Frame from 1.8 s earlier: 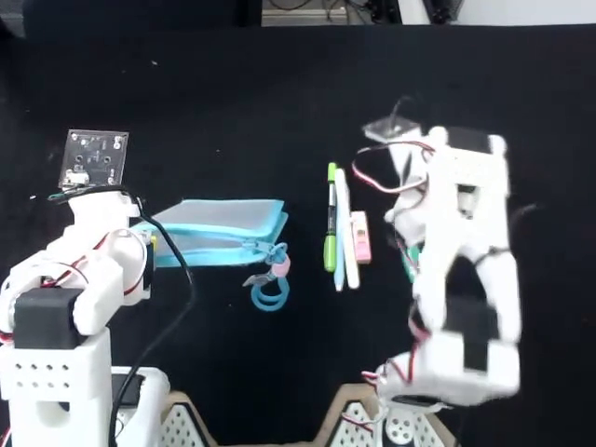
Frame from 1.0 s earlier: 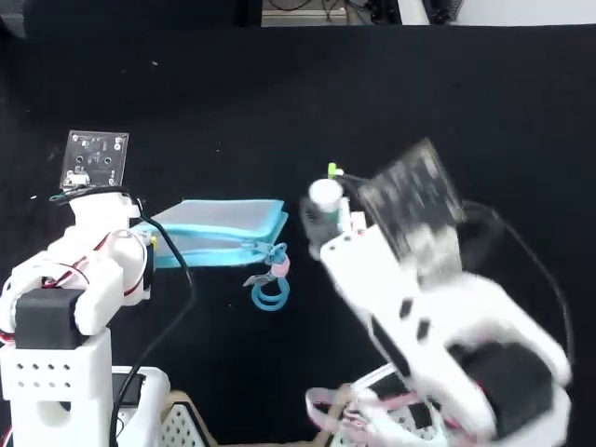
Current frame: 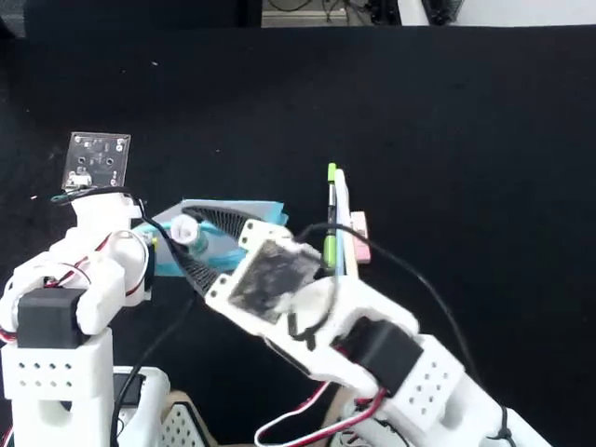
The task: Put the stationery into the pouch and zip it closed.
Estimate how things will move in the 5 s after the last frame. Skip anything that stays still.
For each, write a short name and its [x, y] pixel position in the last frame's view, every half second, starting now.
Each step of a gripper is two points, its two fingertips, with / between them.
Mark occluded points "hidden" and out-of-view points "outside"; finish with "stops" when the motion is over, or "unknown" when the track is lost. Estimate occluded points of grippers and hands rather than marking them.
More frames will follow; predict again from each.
green and white glue stick: [190, 234] [202, 240] hidden hidden hidden hidden hidden hidden hidden hidden hidden
white pen: [347, 229] [347, 229] [347, 229] [347, 229] [347, 229] [347, 229] [351, 227] [359, 210] [360, 209] [312, 227] [245, 237]
right gripper: [168, 238]/[183, 210] [182, 247]/[206, 198] [230, 235]/[261, 196] [288, 218]/[324, 197] [334, 202]/[372, 195] [337, 190]/[363, 185] [341, 181]/[357, 178] [350, 163]/[366, 160] [358, 179]/[377, 168] [324, 229]/[343, 206] [258, 243]/[274, 219]

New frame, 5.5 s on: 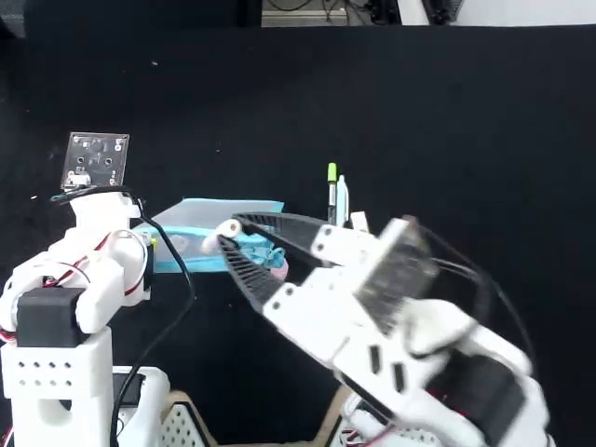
blue mesh zipper pouch: [213, 237] [213, 237] [213, 237] [219, 241] [224, 244] [229, 246] stops
white pen: [221, 237] [194, 244] hidden hidden [223, 253] hidden hidden hidden hidden hidden hidden
left gripper: [142, 249]/[145, 239] [142, 249]/[145, 239] [142, 249]/[145, 239] [152, 245]/[156, 236] [161, 243]/[165, 233] [164, 246]/[168, 237] [162, 250]/[166, 240] [164, 250]/[168, 241] stops
right gripper: [218, 237]/[234, 216] [184, 252]/[195, 232] [191, 259]/[204, 233] [212, 255]/[225, 238] [224, 252]/[236, 242] [205, 256]/[217, 238] [215, 259]/[234, 229] [260, 232]/[284, 210] [305, 206]/[334, 192] [340, 185]/[372, 178] [334, 186]/[358, 181]

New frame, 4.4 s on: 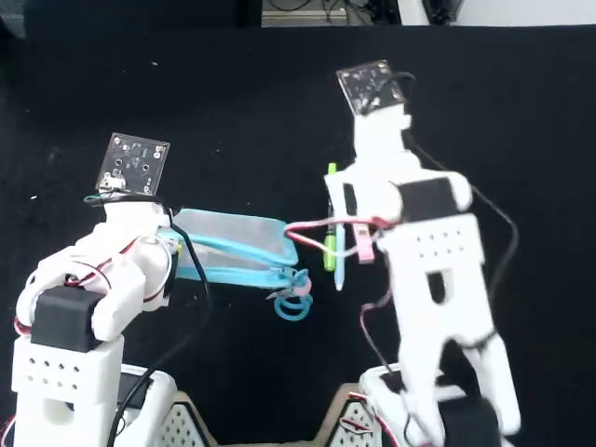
green and black marker: [331, 218] [331, 218] [331, 218] [344, 223] [377, 237] [410, 250] [428, 265] [436, 276] [446, 271] [418, 267] [365, 266]
light blue pen: [340, 233] [340, 233] [341, 233] [343, 234] [347, 236] [352, 238] stops
right gripper: [341, 184]/[374, 177] [335, 186]/[361, 181] [329, 187]/[347, 184] [338, 192]/[351, 190] [369, 202]/[383, 200] [400, 211]/[414, 209] [417, 226]/[430, 225] [424, 237]/[438, 237] [433, 222]/[448, 221] [409, 227]/[424, 221] [364, 245]/[379, 232]

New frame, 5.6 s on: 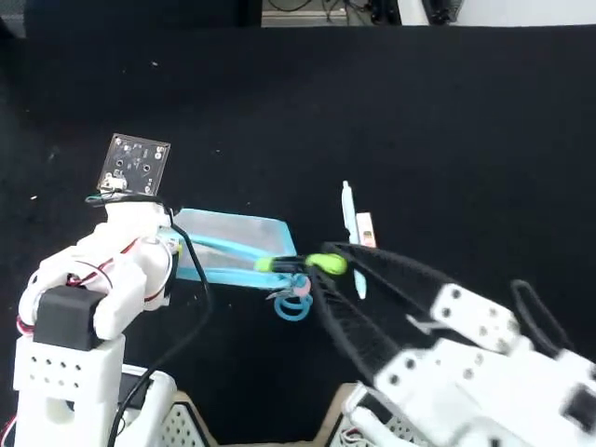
green and black marker: [301, 264] [258, 250] [242, 241] hidden hidden hidden hidden hidden hidden hidden hidden
pink eraser: [367, 238] [367, 238] [367, 238] [367, 238] [367, 238] [367, 238] [367, 238] [368, 238] [380, 237] [385, 241] [387, 240]
right gripper: [309, 267]/[324, 245] [254, 242]/[268, 225] [227, 241]/[245, 210] [272, 236]/[295, 214] [316, 231]/[346, 217] [352, 224]/[385, 218] [356, 228]/[386, 223] [354, 228]/[378, 223] [368, 226]/[387, 222] [373, 236]/[393, 232] [376, 234]/[395, 231]

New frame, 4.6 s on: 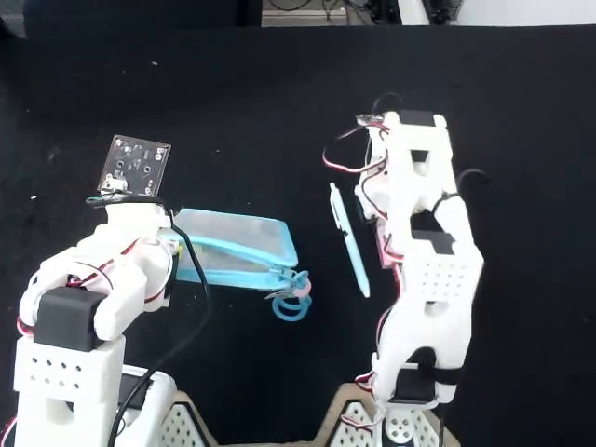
pink eraser: [386, 242] [387, 238] [392, 231] [368, 232] [270, 249] [205, 262] hidden hidden hidden hidden hidden
right gripper: [374, 237]/[394, 234] [377, 231]/[396, 228] [380, 221]/[401, 217] [351, 225]/[376, 213] [250, 254]/[273, 227] [189, 272]/[204, 242] [197, 271]/[218, 234] [222, 270]/[253, 222] [263, 252]/[303, 203] [346, 188]/[387, 175] [334, 216]/[369, 208]

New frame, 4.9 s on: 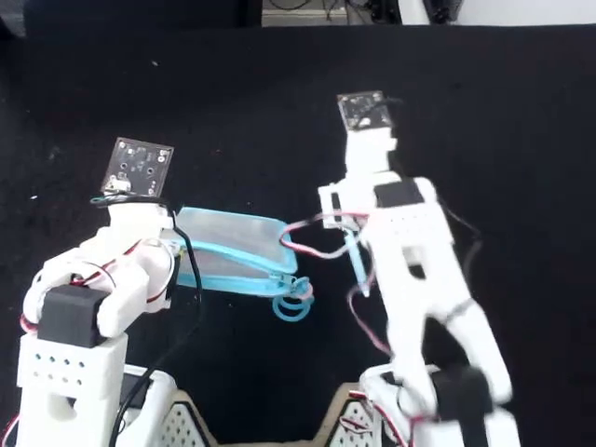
light blue pen: [349, 239] [349, 239] [366, 250] [387, 262] [407, 275] [415, 278] [417, 266] [392, 258] [333, 264] [273, 270] [238, 270]
right gripper: [333, 215]/[372, 207] [334, 220]/[360, 213] [350, 228]/[371, 222] [369, 237]/[387, 231] [388, 246]/[403, 240] [395, 246]/[409, 241] [396, 227]/[411, 221] [373, 219]/[389, 210] [322, 247]/[338, 232] [271, 276]/[287, 253] [230, 276]/[255, 252]

